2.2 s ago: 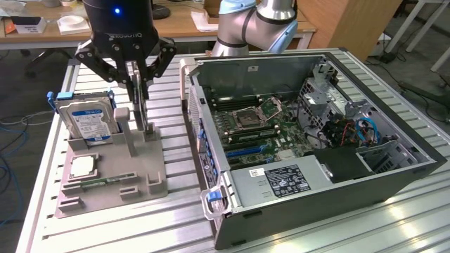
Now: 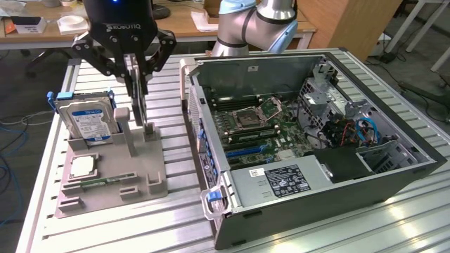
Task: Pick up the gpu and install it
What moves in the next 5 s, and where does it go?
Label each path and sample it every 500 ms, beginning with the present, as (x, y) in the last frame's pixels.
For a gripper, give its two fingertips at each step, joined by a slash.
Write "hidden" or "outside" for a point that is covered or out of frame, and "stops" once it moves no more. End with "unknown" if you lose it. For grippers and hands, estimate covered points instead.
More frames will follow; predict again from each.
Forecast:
graphics card: (138, 91) (138, 89) (137, 88) (137, 87) (138, 86) (140, 86) (143, 86) (145, 86) (147, 86) (150, 86) (153, 86)
gripper: (144, 94)/(133, 96) (144, 93)/(133, 94) (144, 92)/(133, 93) (144, 92)/(133, 93) (145, 92)/(134, 93) (147, 92)/(136, 93) (149, 91)/(138, 93) (151, 91)/(140, 92) (153, 91)/(143, 92) (156, 91)/(146, 92) (159, 90)/(148, 92)

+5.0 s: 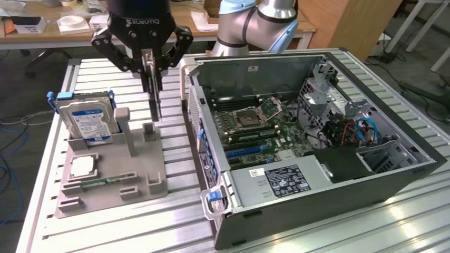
graphics card: (153, 86) (155, 85) (159, 85) (162, 84) (166, 84) (169, 84) (172, 83) (176, 83) (179, 83) (182, 83) (186, 82)
gripper: (159, 90)/(148, 92) (161, 90)/(151, 91) (164, 90)/(154, 91) (167, 90)/(157, 91) (171, 89)/(161, 90) (174, 89)/(164, 90) (177, 89)/(167, 90) (180, 88)/(170, 90) (183, 88)/(173, 89) (186, 88)/(176, 89) (189, 88)/(179, 89)

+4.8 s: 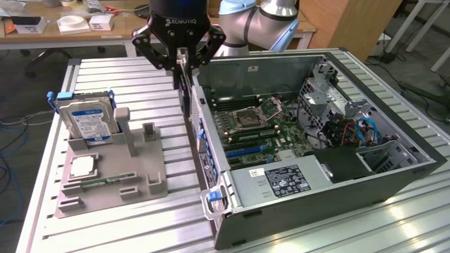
graphics card: (184, 82) (188, 82) (191, 82) (194, 82) (196, 82) (199, 82) (202, 81) (205, 81) (209, 80) (212, 80) (215, 80)
gripper: (188, 88)/(178, 89) (190, 87)/(181, 88) (194, 87)/(184, 88) (196, 87)/(187, 88) (199, 87)/(189, 88) (201, 86)/(191, 87) (204, 86)/(194, 87) (206, 86)/(197, 87) (209, 86)/(200, 87) (212, 85)/(203, 86) (215, 85)/(206, 86)

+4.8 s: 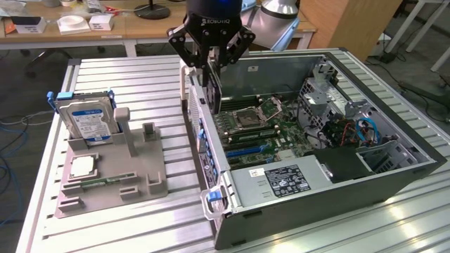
graphics card: (214, 80) (217, 80) (220, 79) (223, 79) (226, 79) (228, 79) (231, 79) (234, 78) (237, 78) (239, 78) (241, 78)
gripper: (214, 85)/(205, 86) (217, 85)/(208, 86) (219, 85)/(210, 86) (222, 85)/(213, 85) (225, 84)/(216, 85) (227, 84)/(218, 85) (230, 84)/(221, 85) (233, 84)/(225, 84) (237, 83)/(228, 84) (239, 83)/(230, 84) (241, 83)/(232, 84)

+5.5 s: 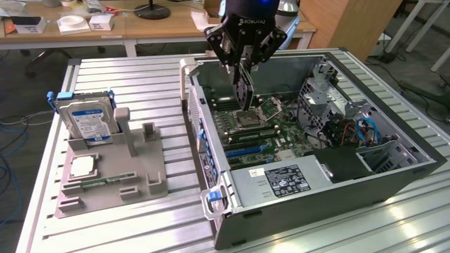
graphics card: (243, 78) (245, 78) (247, 78) (250, 77) (253, 77) (256, 77) (259, 77) (262, 76) (265, 76) (269, 76) (273, 75)
gripper: (243, 83)/(234, 84) (245, 83)/(236, 83) (247, 82)/(238, 83) (249, 82)/(240, 83) (252, 82)/(243, 83) (255, 82)/(246, 82) (258, 81)/(250, 82) (262, 81)/(254, 82) (266, 81)/(257, 81) (269, 80)/(261, 81) (273, 80)/(265, 81)

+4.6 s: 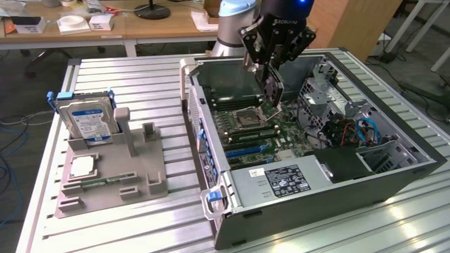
graphics card: (269, 76) (274, 75) (278, 74) (280, 74) (283, 74) (286, 74) (288, 74) (291, 74) stops
gripper: (270, 80)/(262, 81) (274, 80)/(266, 81) (279, 79)/(271, 80) (282, 79)/(274, 80) (285, 79)/(277, 80) (287, 79)/(280, 79) (290, 78)/(283, 79) (293, 78)/(285, 79) stops

